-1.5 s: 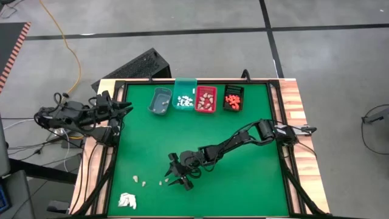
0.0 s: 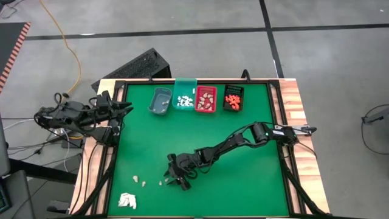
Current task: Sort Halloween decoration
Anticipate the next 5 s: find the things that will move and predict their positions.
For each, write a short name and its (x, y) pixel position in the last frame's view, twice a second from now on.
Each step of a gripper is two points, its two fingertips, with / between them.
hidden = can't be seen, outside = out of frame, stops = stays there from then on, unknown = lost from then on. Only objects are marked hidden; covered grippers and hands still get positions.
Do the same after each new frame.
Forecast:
small beige fake tooth: (167, 180) hidden hidden hidden hidden hidden hidden (157, 101) stops
robot's right gripper: (168, 185)/(164, 177) (166, 185)/(163, 177) (166, 180)/(165, 178) (165, 176)/(165, 175) (151, 150)/(151, 150) (154, 106)/(154, 106) (157, 99)/(159, 96) (152, 119)/(152, 113) (147, 165)/(144, 158) (144, 180)/(140, 173) (141, 185)/(137, 178)

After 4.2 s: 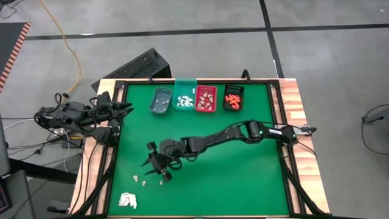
large beige fake tooth: (136, 179) (136, 179) (136, 179) (136, 179) (136, 179) (136, 179) hidden hidden (151, 170) hidden hidden
robot's left gripper: (133, 105)/(134, 108) (133, 106)/(134, 109) (133, 107)/(134, 110) (142, 119)/(142, 119) (142, 140)/(142, 140) (129, 171)/(129, 171) (128, 181)/(128, 181) (152, 178)/(152, 178) (143, 181)/(143, 181) (143, 189)/(143, 189) (159, 186)/(159, 186)
robot's right gripper: (146, 174)/(142, 167) (142, 185)/(138, 178) (143, 185)/(140, 178) (146, 167)/(144, 162) (194, 135)/(194, 134) (209, 117)/(209, 117) (211, 125)/(211, 125) stops

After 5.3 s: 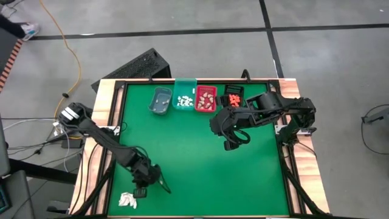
large beige fake tooth: hidden hidden hidden (151, 170) (155, 170) (166, 168) (171, 166) (171, 166) (171, 166) (171, 166) hidden
medium beige fake tooth: hidden hidden (168, 174) (170, 173) (171, 172) (171, 172) (171, 172) (171, 172) (171, 172) (173, 201) (174, 209)
robot's left gripper: (146, 187)/(146, 187) (139, 186)/(139, 186) (153, 181)/(153, 181) (156, 174)/(156, 174) (150, 174)/(150, 174) (168, 166)/(168, 166) (166, 158)/(166, 158) (151, 140)/(151, 140) (141, 133)/(139, 138) stops
robot's right gripper: (211, 125)/(211, 125) (211, 125)/(211, 125) (211, 125)/(211, 125) (211, 125)/(211, 125) (211, 125)/(211, 125) (206, 126)/(206, 126) (191, 141)/(191, 141) (170, 148)/(170, 147) (169, 170)/(169, 161) (169, 172)/(170, 164) (173, 166)/(173, 163)

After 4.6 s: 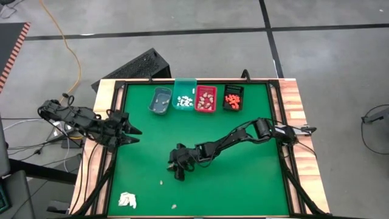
large beige fake tooth: (171, 166) hidden hidden hidden hidden hidden hidden (206, 102) hidden (207, 101) (207, 101)
robot's left gripper: (142, 134)/(139, 141) (142, 135)/(139, 141) (142, 135)/(139, 142) (142, 135)/(139, 141) (142, 134)/(140, 140) (142, 133)/(140, 139) (142, 134)/(140, 140) (142, 134)/(140, 140) (142, 135)/(141, 140) (144, 131)/(144, 137) (154, 122)/(156, 129)
robot's right gripper: (170, 170)/(171, 163) (172, 165)/(172, 164) (167, 144)/(167, 144) (187, 98)/(187, 98) (200, 96)/(200, 96) (198, 97)/(202, 93) (202, 98)/(207, 94) (198, 96)/(203, 93) (191, 90)/(195, 85) (205, 88)/(208, 84) (201, 93)/(204, 90)

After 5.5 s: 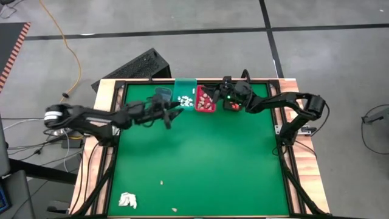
robot's left gripper: (180, 103)/(182, 109) (202, 95)/(205, 100) (203, 90)/(206, 95) (199, 104)/(199, 110) (155, 105)/(156, 113) (142, 109)/(143, 117) (140, 119)/(139, 128) stops
robot's right gripper: (202, 87)/(205, 85) (201, 89)/(204, 86) (203, 85)/(206, 83) (204, 87)/(206, 84) (195, 124)/(195, 116) (174, 162)/(174, 152) (154, 179)/(154, 168) (160, 185)/(160, 176) (162, 188)/(161, 179) (163, 185)/(163, 179) (163, 182)/(163, 180)

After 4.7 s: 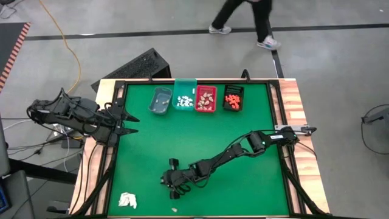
robot's left gripper: (140, 122)/(138, 131) (140, 122)/(138, 131) (134, 117)/(133, 125) (132, 111)/(131, 120) (131, 111)/(131, 119) (131, 113)/(131, 121) stops
robot's right gripper: (164, 183)/(164, 180) (160, 181)/(160, 179) (149, 147)/(150, 145) (158, 100)/(159, 99) (158, 102)/(160, 97) (153, 149)/(152, 143) (167, 201)/(165, 193) (172, 215)/(171, 207) (174, 213)/(173, 205) (174, 209)/(174, 201) (170, 186)/(170, 180)

